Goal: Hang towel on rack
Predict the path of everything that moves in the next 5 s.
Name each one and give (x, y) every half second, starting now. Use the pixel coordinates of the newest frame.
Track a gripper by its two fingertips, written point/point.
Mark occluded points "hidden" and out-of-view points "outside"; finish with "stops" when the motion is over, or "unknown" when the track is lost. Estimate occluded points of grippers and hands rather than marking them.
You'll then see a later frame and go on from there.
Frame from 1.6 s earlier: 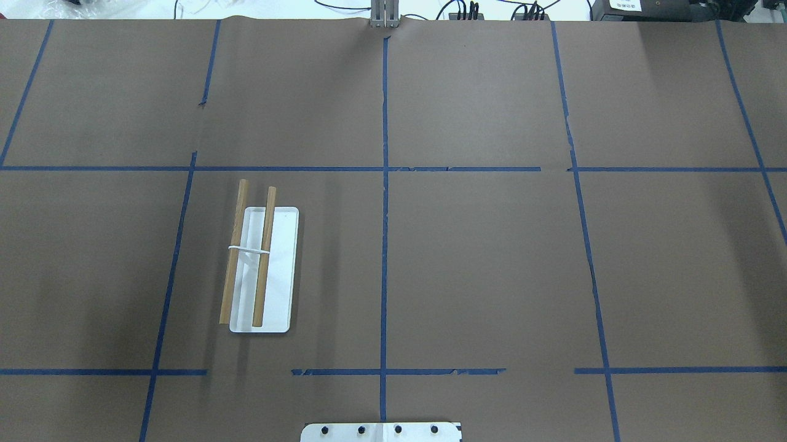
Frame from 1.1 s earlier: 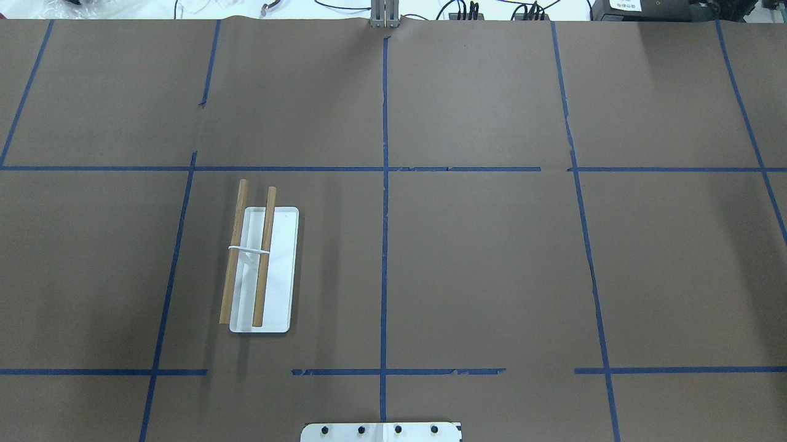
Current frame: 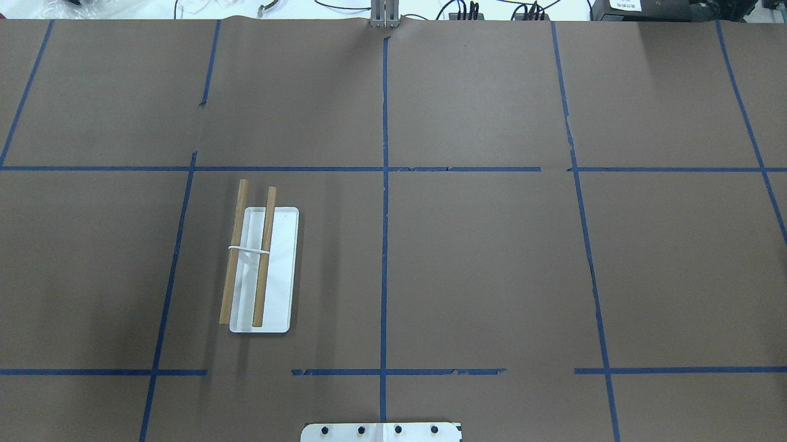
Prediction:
purple towel: hidden hidden hidden hidden (687, 206) (478, 217) (386, 240) (362, 247) (355, 254) (355, 253) (353, 243)
robot's left gripper: outside outside outside outside (13, 144)/(46, 127) (165, 147)/(201, 128) (264, 181)/(299, 167) (319, 203)/(354, 187) (344, 209)/(368, 198) (357, 206)/(358, 205) (352, 207)/(353, 207)
robot's right gripper: outside outside outside outside (711, 187)/(713, 187) (477, 202)/(481, 203) (390, 231)/(394, 232) (367, 235)/(371, 236) (362, 239)/(366, 241) (361, 241)/(365, 242) (366, 235)/(396, 247)

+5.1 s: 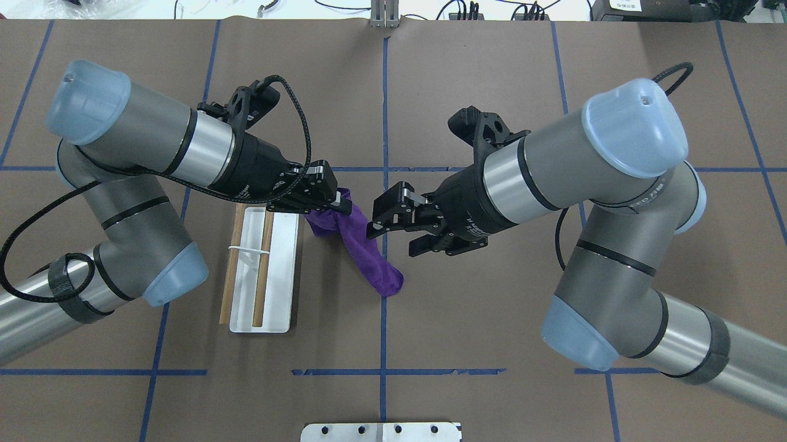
purple towel: (353, 241) (291, 243) (234, 246) (244, 249) (254, 253) stops
robot's left gripper: (345, 211)/(346, 210) (266, 231)/(267, 231) (170, 211)/(171, 211) (153, 210)/(157, 210) (114, 207)/(132, 202) (55, 172)/(82, 170) outside outside outside outside outside
robot's right gripper: (376, 233)/(411, 248) (449, 218)/(495, 243) (483, 209)/(527, 235) (512, 203)/(555, 231) (575, 189)/(617, 218) (700, 196)/(746, 210) outside outside outside stops

